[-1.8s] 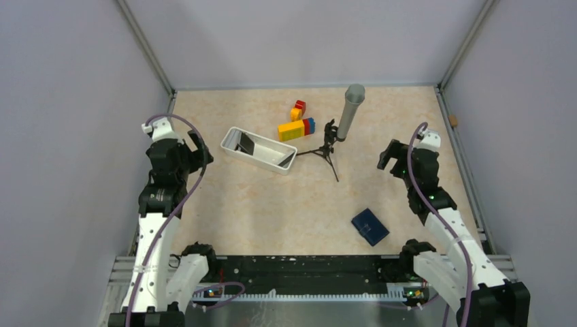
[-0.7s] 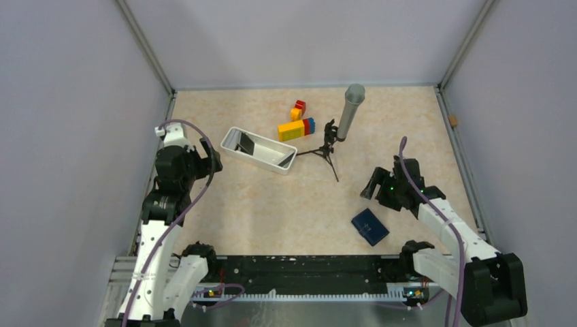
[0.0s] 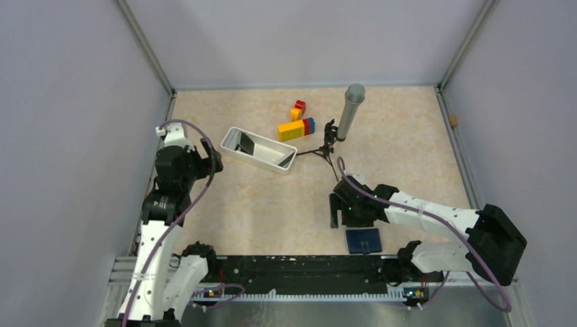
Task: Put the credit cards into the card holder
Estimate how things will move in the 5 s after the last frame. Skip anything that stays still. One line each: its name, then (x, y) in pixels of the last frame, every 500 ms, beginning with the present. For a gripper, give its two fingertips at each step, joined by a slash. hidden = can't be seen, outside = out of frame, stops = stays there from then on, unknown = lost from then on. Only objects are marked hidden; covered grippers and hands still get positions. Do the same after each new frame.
dark blue card holder: (363, 241) (363, 241) (364, 242) (368, 243) (344, 228) (310, 212) (292, 223) (291, 224) (288, 214) (282, 210) (282, 210)
robot's left gripper: (192, 161)/(218, 154) (192, 161)/(218, 154) (193, 162)/(219, 155) (193, 162)/(219, 155) (205, 161)/(230, 157) (266, 176)/(279, 191) (286, 193)/(289, 212) (293, 211)/(291, 226) (294, 204)/(294, 204) (288, 199)/(288, 199) (290, 200)/(290, 200)
robot's right gripper: (333, 225)/(355, 225) (351, 239)/(376, 238) (340, 243)/(364, 240) (355, 242)/(358, 241) (344, 228)/(345, 227) (310, 207)/(310, 207) (299, 217)/(299, 217) (297, 217)/(297, 217) (301, 197)/(306, 192) (292, 215)/(293, 210) (291, 217)/(292, 210)

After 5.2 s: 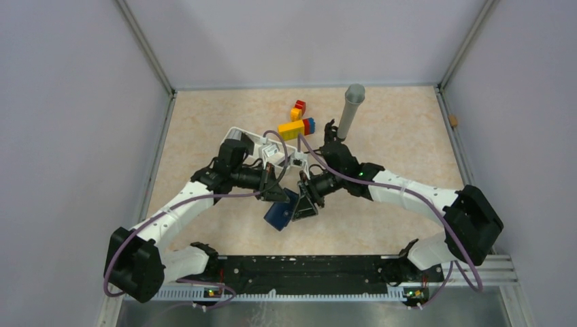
dark blue card holder: (281, 210) (280, 212) (278, 209) (281, 221) (281, 214) (281, 213) (281, 214) (282, 211) (282, 210) (280, 208) (279, 205)
robot's left gripper: (290, 200)/(290, 200) (289, 202)/(289, 202) (284, 197)/(284, 197) (284, 207)/(284, 207) (278, 203)/(279, 203) (278, 202)/(279, 202) (276, 203)/(278, 202) (264, 202)/(282, 197) (270, 208)/(286, 205) (264, 205)/(279, 203) (254, 200)/(268, 198)
robot's right gripper: (291, 219)/(292, 211) (285, 224)/(285, 219) (283, 234)/(282, 230) (284, 210)/(291, 202) (291, 217)/(304, 215) (281, 211)/(293, 208) (292, 206)/(293, 206) (292, 200)/(293, 200) stops

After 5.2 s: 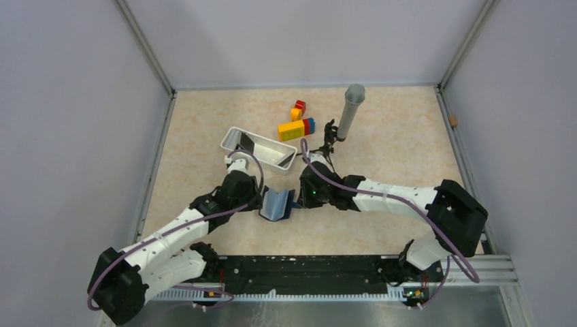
dark blue card holder: (278, 204) (280, 209) (282, 210) (279, 209) (277, 207) (279, 207) (283, 207) (289, 208) (294, 209) stops
robot's left gripper: (251, 200)/(261, 199) (252, 208)/(260, 207) (257, 208)/(266, 207) (259, 199)/(275, 198) (265, 201)/(283, 202) (269, 200)/(282, 200) (267, 203)/(279, 203) (264, 200)/(276, 199) (268, 201)/(279, 200) (270, 203)/(281, 202) (271, 204)/(277, 204)
robot's right gripper: (298, 202)/(300, 202) (307, 210)/(309, 209) (306, 209)/(308, 209) (297, 201)/(299, 201) (295, 197)/(297, 197) (297, 197)/(299, 196) (313, 206)/(315, 206) (317, 209)/(319, 209) (317, 209)/(319, 209) (317, 209)/(318, 209) (318, 207)/(327, 207)

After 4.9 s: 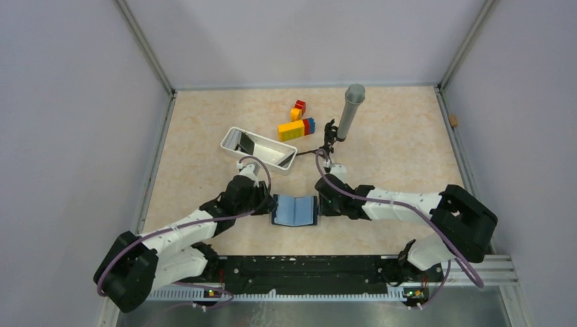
robot's left gripper: (271, 204)/(277, 204) (273, 205)/(278, 204) (267, 204)/(279, 203) (268, 199)/(283, 198) (267, 205)/(279, 204) (269, 207)/(274, 206) (275, 208)/(275, 208) (266, 208)/(277, 205) (253, 192)/(274, 188) (256, 145)/(276, 147) (273, 152)/(288, 157)
robot's right gripper: (319, 208)/(326, 208) (305, 190)/(313, 188) (291, 203)/(296, 201) (293, 209)/(298, 207) (290, 208)/(299, 205) (289, 207)/(300, 204) (306, 214)/(316, 211) (298, 186)/(315, 181) (289, 180)/(304, 175) (303, 194)/(318, 190) (314, 191)/(330, 188)

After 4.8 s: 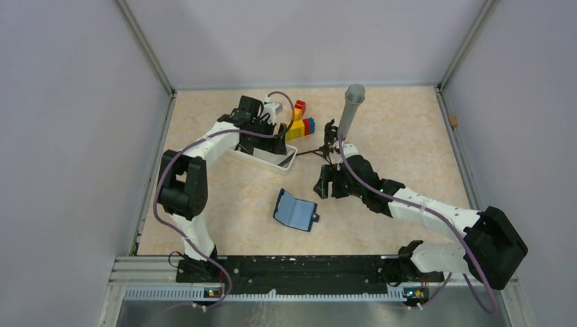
robot's left gripper: (269, 148)/(286, 153) (277, 153)/(290, 157) (282, 158)/(293, 162) (284, 159)/(294, 163) (285, 158)/(291, 160) (284, 158)/(291, 161) (281, 158)/(289, 160) (280, 158)/(287, 161) (282, 161)/(286, 162) stops

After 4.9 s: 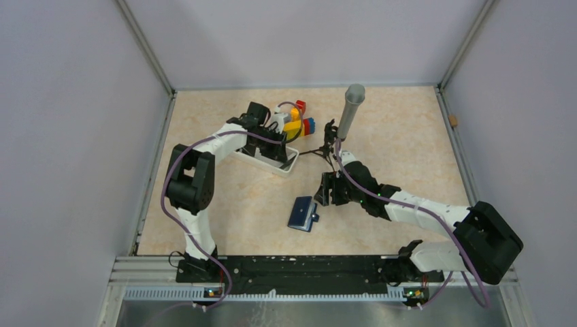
robot's left gripper: (284, 161)/(288, 162) (285, 160)/(288, 161) (275, 147)/(285, 151) (232, 133)/(255, 136) (224, 139)/(248, 140) (227, 143)/(249, 145) (223, 143)/(246, 144) (220, 140)/(244, 141) stops

